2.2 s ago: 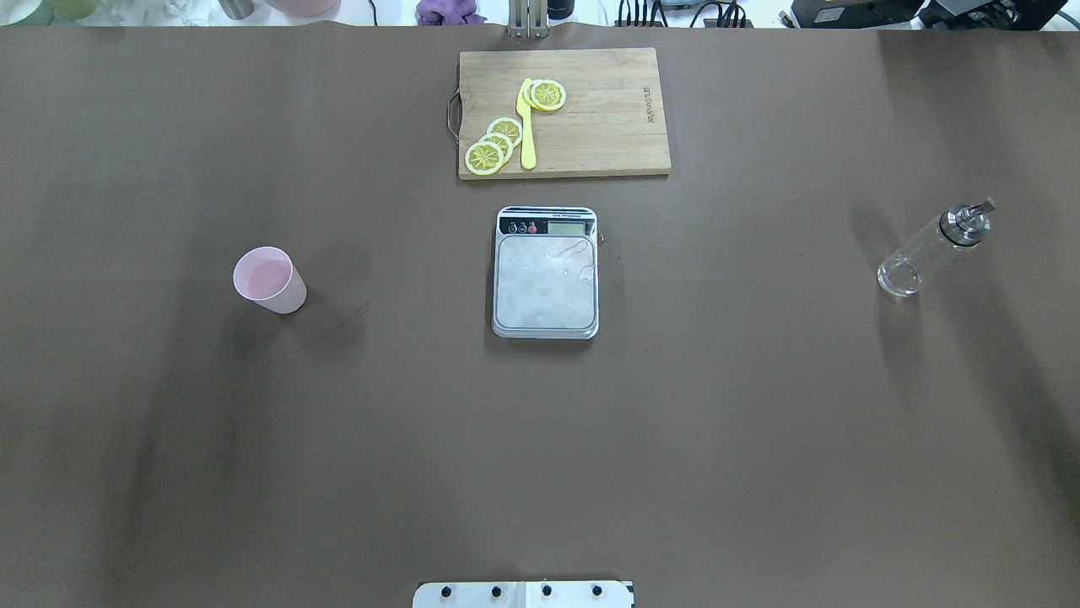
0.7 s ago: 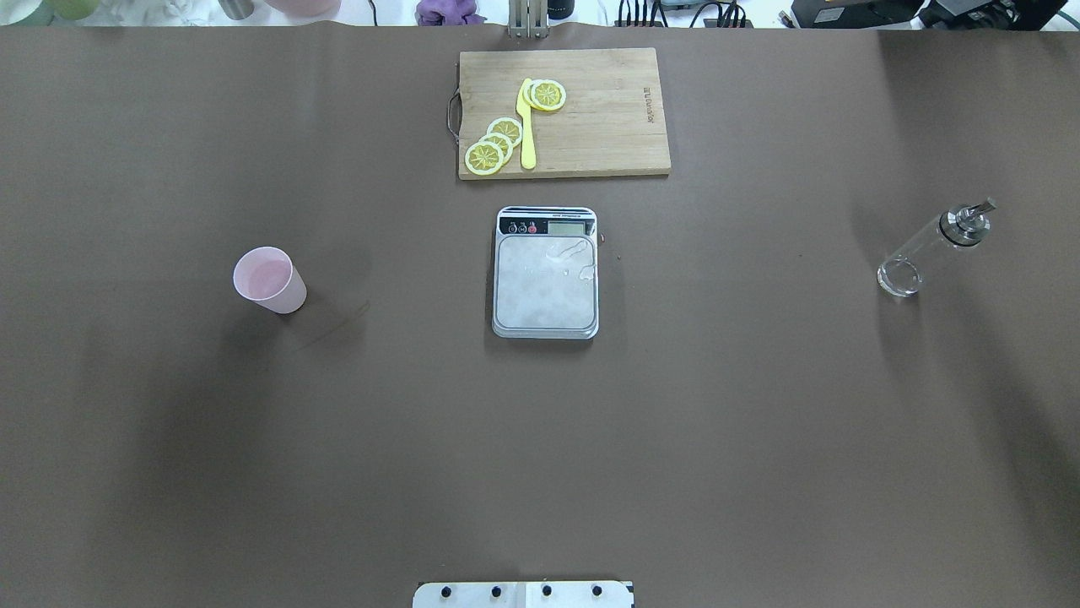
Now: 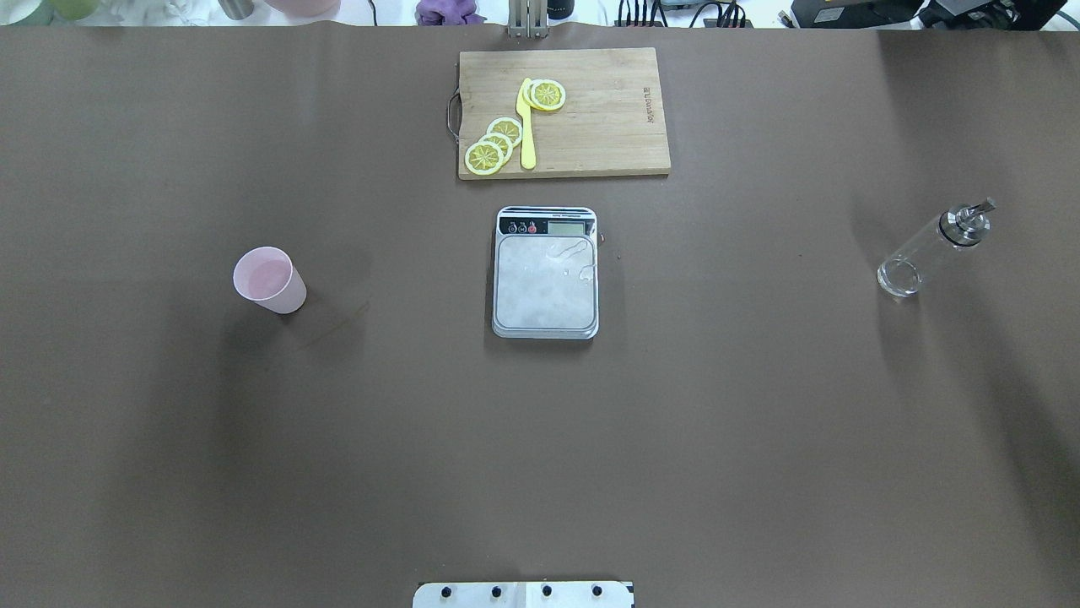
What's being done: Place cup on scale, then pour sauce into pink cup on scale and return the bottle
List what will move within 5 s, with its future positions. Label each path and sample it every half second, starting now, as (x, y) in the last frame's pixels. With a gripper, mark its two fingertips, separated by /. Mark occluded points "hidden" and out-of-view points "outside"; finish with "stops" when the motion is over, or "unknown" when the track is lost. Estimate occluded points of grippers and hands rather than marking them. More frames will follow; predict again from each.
pink plastic cup: (270, 280) (270, 280) (270, 280) (270, 280) (271, 280) (273, 280) (308, 262) (364, 242) (476, 245) (539, 261) (546, 262)
robot's left gripper: outside outside/(48, 161) (121, 214)/(179, 217) (179, 248)/(233, 249) (223, 270)/(257, 272) (247, 277)/(249, 277) (254, 267)/(256, 267) (334, 236)/(336, 236) (459, 232)/(460, 232) (511, 253)/(513, 253) (519, 255)/(520, 255)

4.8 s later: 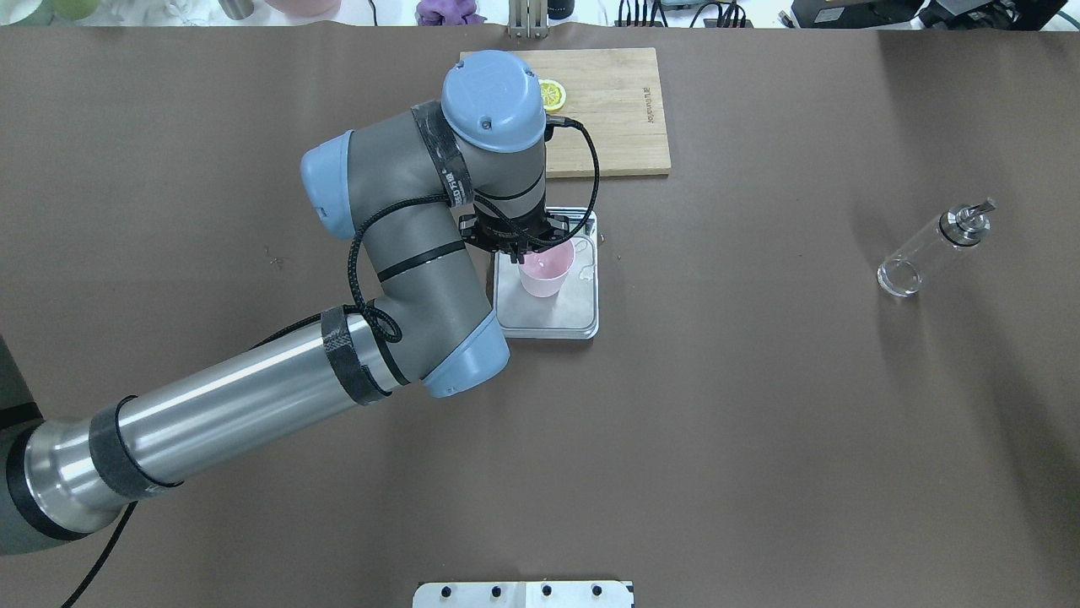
robot's left gripper: (517, 255)/(519, 255) (521, 256)/(524, 256) (507, 247)/(545, 250) (439, 188)/(511, 197) (194, 102)/(269, 130) outside/(17, 119) outside outside stops
robot's right gripper: outside outside outside outside outside outside outside (1073, 229)/outside (1055, 263)/outside (1027, 254)/(1052, 210) (1002, 270)/(1020, 221)

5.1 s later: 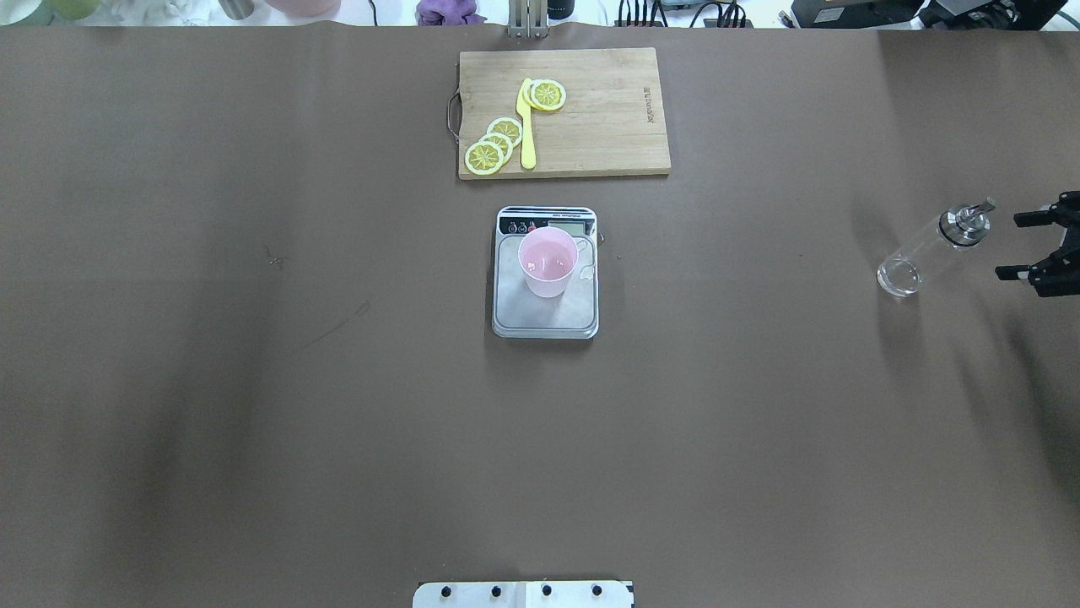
robot's right gripper: (999, 271)/(1016, 222) (979, 276)/(993, 225) (957, 275)/(970, 224) (936, 280)/(949, 229) (927, 281)/(940, 230) (923, 284)/(936, 233) (924, 285)/(936, 234) (920, 282)/(932, 231) (918, 280)/(929, 230) (910, 272)/(918, 237) (908, 271)/(915, 236)

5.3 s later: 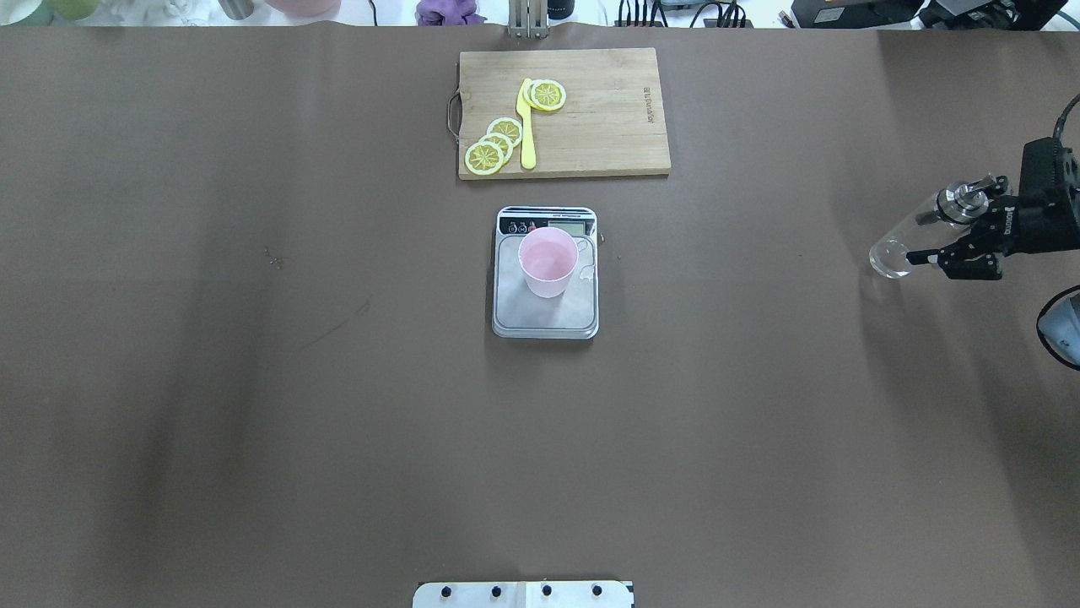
clear glass bottle with metal spout: (928, 230) (919, 207) (907, 177) (886, 153) (855, 149) (820, 160) (786, 185) (752, 222) hidden hidden (697, 211)
robot's right gripper: (908, 258)/(915, 222) (898, 234)/(906, 200) (887, 202)/(900, 171) (866, 189)/(879, 157) (834, 167)/(851, 133) (796, 181)/(817, 143) (792, 229)/(813, 183) (778, 256)/(795, 208) (767, 269)/(779, 218) (743, 258)/(751, 205) (710, 238)/(715, 184)

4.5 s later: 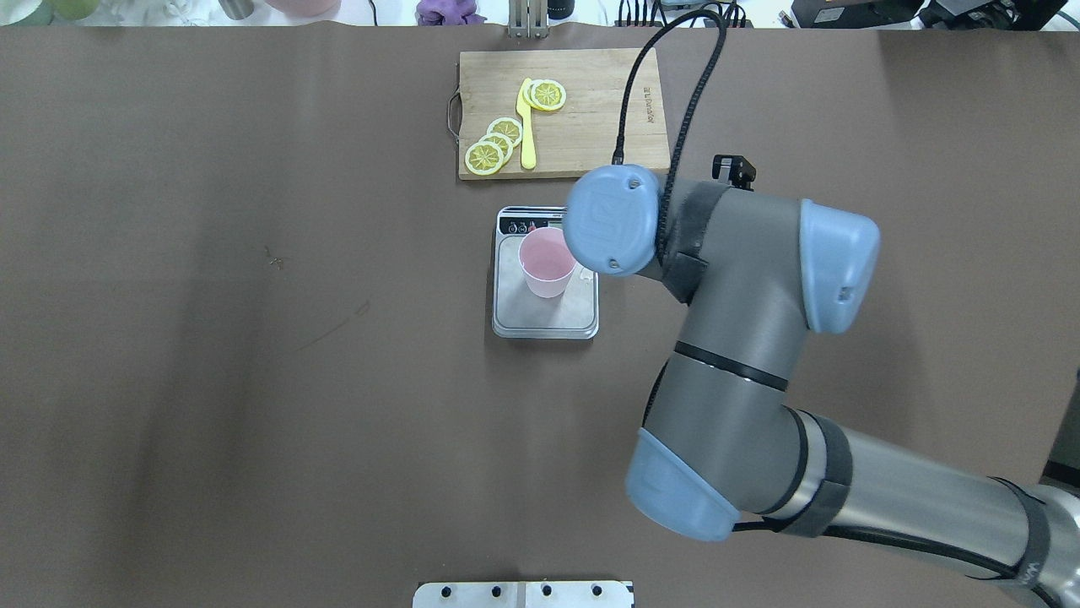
robot's right gripper: (741, 257)/(750, 204) (709, 237)/(714, 183) (697, 239)/(699, 185) (702, 254)/(703, 200) (706, 253)/(705, 198) (704, 249)/(703, 194) (704, 252)/(703, 197) (709, 256)/(708, 200) (712, 257)/(711, 201) stops

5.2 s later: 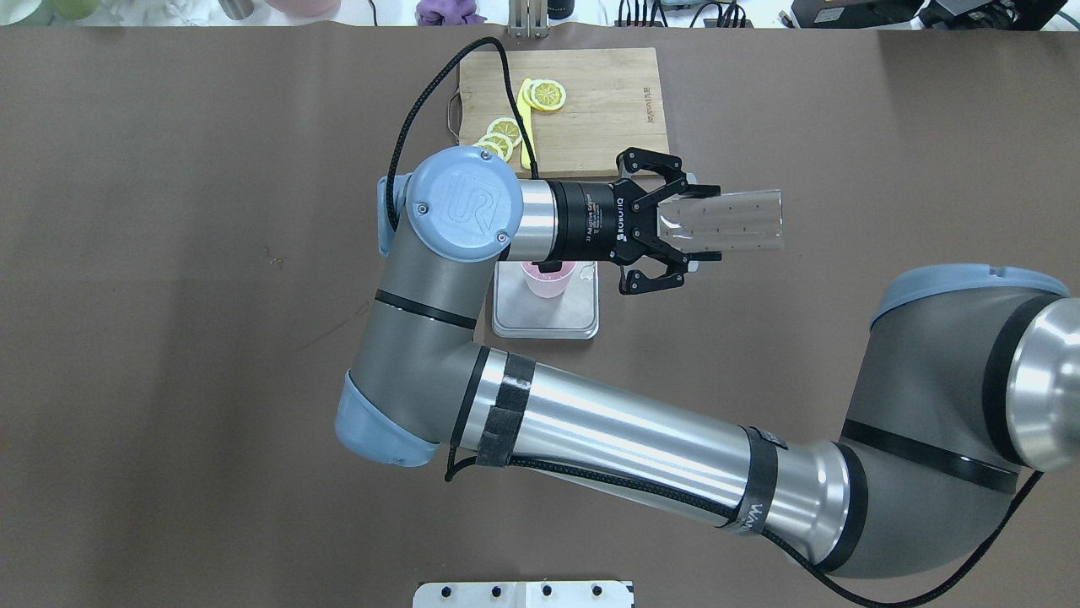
clear glass bottle with metal spout: (697, 223) (692, 221) (679, 227) (687, 231) hidden (781, 172) (819, 181) (887, 199) (923, 216) (916, 218) (891, 220)
robot's right gripper: (720, 255)/(718, 197) (715, 253)/(715, 195) (699, 254)/(700, 200) (700, 258)/(704, 207) (717, 238)/(729, 190) (752, 210)/(767, 165) (821, 215)/(834, 172) (877, 231)/(884, 192) (905, 247)/(911, 210) (898, 245)/(904, 208) (868, 249)/(874, 212)

